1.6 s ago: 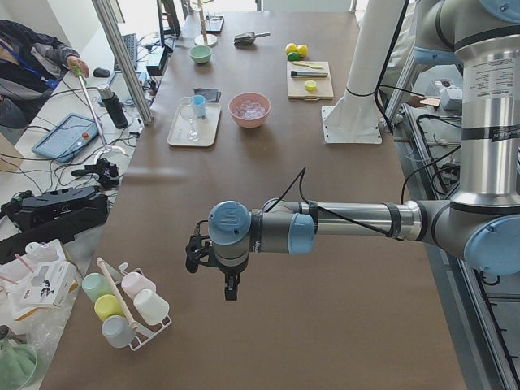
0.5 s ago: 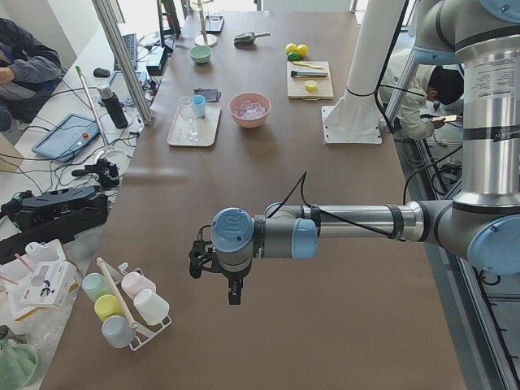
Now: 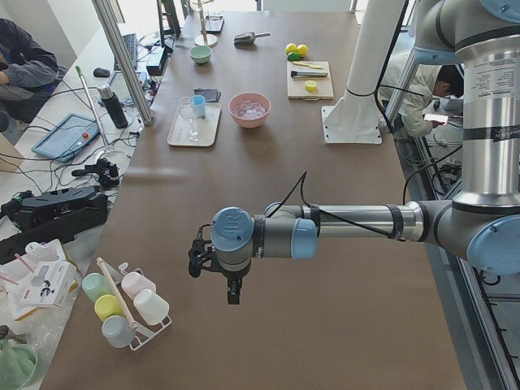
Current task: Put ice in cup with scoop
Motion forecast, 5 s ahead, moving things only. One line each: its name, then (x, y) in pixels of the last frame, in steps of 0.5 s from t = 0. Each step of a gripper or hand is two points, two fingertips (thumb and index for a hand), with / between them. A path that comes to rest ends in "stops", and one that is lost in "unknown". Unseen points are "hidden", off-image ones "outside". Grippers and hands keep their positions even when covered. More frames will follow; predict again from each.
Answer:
metal scoop: (248, 37) (248, 37) (248, 37) (248, 37) (248, 37) (248, 37) (248, 37) (248, 37) (248, 37) (248, 33) (248, 23)
person's hand on the left: (5, 76)/(7, 81) (7, 77)/(10, 83) (10, 79)/(13, 86) (12, 82)/(15, 89) (13, 85)/(16, 91) (13, 86)/(17, 92) (14, 86)/(17, 93) (14, 87)/(17, 93) (14, 87)/(18, 93) (13, 86)/(17, 92) (11, 83)/(14, 89)
robot's left gripper: (235, 295)/(238, 264) (233, 294)/(237, 263) (230, 285)/(235, 255) (226, 276)/(234, 247) (225, 260)/(236, 235) (227, 231)/(242, 212) (235, 198)/(253, 185) (247, 168)/(267, 162) (248, 165)/(267, 160) (240, 161)/(260, 159) (237, 157)/(257, 156)
robot's right gripper: (261, 9)/(264, 5) (262, 10)/(266, 6) (265, 13)/(268, 10) (268, 26)/(270, 20) (269, 34)/(271, 28) (269, 41)/(271, 34) (269, 44)/(270, 38) (268, 46)/(269, 40) (267, 47)/(268, 43) (268, 47)/(269, 45) (271, 41)/(271, 39)

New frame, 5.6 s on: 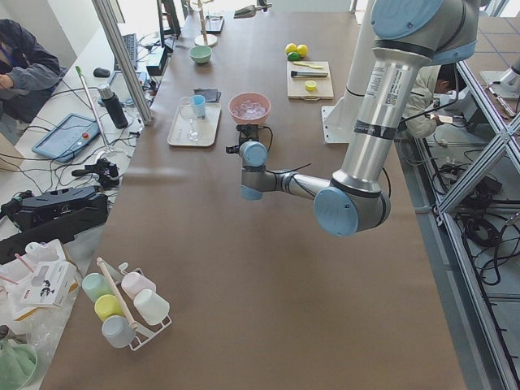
metal scoop: (249, 11) (246, 11) (244, 11) (241, 12) (242, 31) (243, 51) (246, 63) (250, 67) (251, 71) (251, 76) (252, 80)
person's hand on the left: (8, 79)/(11, 85) (34, 72)/(39, 75) (60, 66)/(67, 65) (82, 60)/(91, 56) (52, 65)/(58, 65) (22, 71)/(26, 75) (4, 75)/(6, 80) outside outside outside outside
person's hand on the right: (440, 118)/(443, 122) (440, 118)/(443, 122) (440, 119)/(443, 122) (440, 119)/(443, 123) (438, 118)/(441, 122) (435, 118)/(439, 121) (433, 116)/(437, 120) (434, 117)/(436, 121) (439, 123)/(439, 128) (444, 129)/(442, 136) (446, 118)/(447, 123)
robot's left gripper: (234, 149)/(253, 149) (236, 143)/(256, 143) (237, 141)/(255, 140) (240, 138)/(258, 136) (243, 134)/(261, 132) (246, 131)/(263, 129) stops
robot's right gripper: (270, 20)/(271, 18) (269, 16)/(269, 15) (266, 18)/(266, 16) (265, 20)/(264, 19) (257, 32)/(256, 31) (255, 50)/(253, 49) (260, 61)/(257, 61) (264, 55)/(260, 54) (263, 53)/(259, 53) (261, 59)/(257, 59) (262, 64)/(258, 64)

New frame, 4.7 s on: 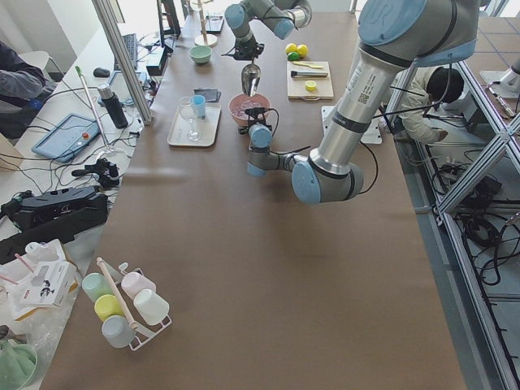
metal scoop: (251, 78) (252, 82) (252, 84) (252, 86) (251, 87) (250, 89) (248, 91) (247, 93) (245, 96) stops
person's hand on the right: (446, 132)/(443, 138) (445, 110)/(449, 115) (444, 110)/(448, 115) (444, 112)/(447, 116) (442, 117)/(445, 121) (441, 128)/(442, 133) (440, 144)/(438, 151) outside outside outside outside
robot's right gripper: (261, 61)/(257, 61) (262, 65)/(258, 65) (263, 68)/(259, 68) (262, 68)/(258, 68) (261, 69)/(257, 69) (260, 69)/(256, 69) (259, 72)/(256, 72) (258, 75)/(255, 74) (257, 78)/(253, 77) (256, 82)/(253, 81) (256, 85)/(252, 84)

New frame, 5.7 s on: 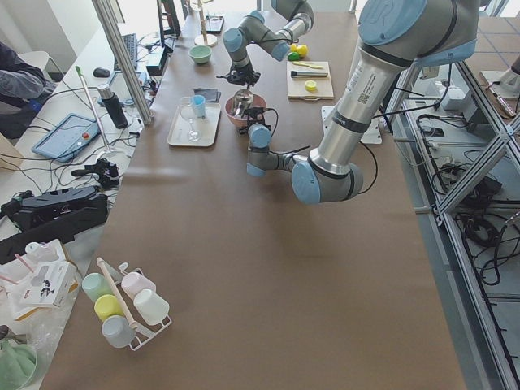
metal scoop: (242, 101) (243, 100) (243, 100) (242, 102) (241, 102) (242, 99) (243, 95) (239, 88) (234, 81) (231, 76) (230, 78)

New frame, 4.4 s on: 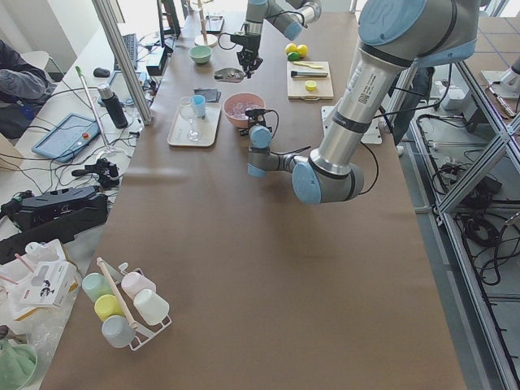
metal scoop: (231, 76) (231, 79) (222, 75) (217, 73) (216, 73) (217, 73) (215, 72) (213, 71) (212, 70) (213, 58) (215, 42)
robot's right gripper: (251, 81)/(248, 80) (253, 83)/(250, 81) (249, 77)/(247, 76) (241, 70)/(239, 69) (241, 68)/(239, 67) (241, 64)/(239, 63) (239, 62)/(237, 60) (237, 60)/(235, 59) (236, 60)/(234, 59) (238, 53)/(235, 52) (246, 44)/(244, 42)

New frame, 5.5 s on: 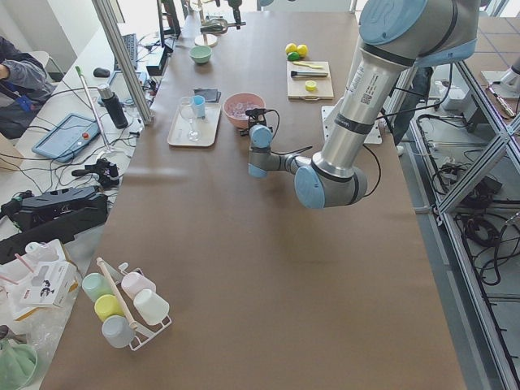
metal scoop: (218, 27) (222, 27) (229, 38) (236, 53) (242, 59) (247, 63) (251, 67) stops
robot's left gripper: (246, 132)/(264, 130) (239, 138)/(257, 135) (233, 152)/(252, 145) (226, 178)/(243, 166) (223, 204)/(238, 188) (226, 243)/(237, 221) (229, 263)/(229, 236) (240, 266)/(234, 239) (243, 279)/(243, 250) (231, 291)/(240, 263) (233, 291)/(239, 262)
robot's right gripper: (243, 35)/(243, 33) (247, 37)/(248, 36) (247, 47)/(248, 46) (258, 65)/(259, 64) (265, 71)/(266, 70) (271, 74)/(272, 73) (271, 76)/(273, 73) (267, 67)/(271, 62) (258, 46)/(261, 42) (256, 17)/(255, 11) (264, 11)/(263, 5)

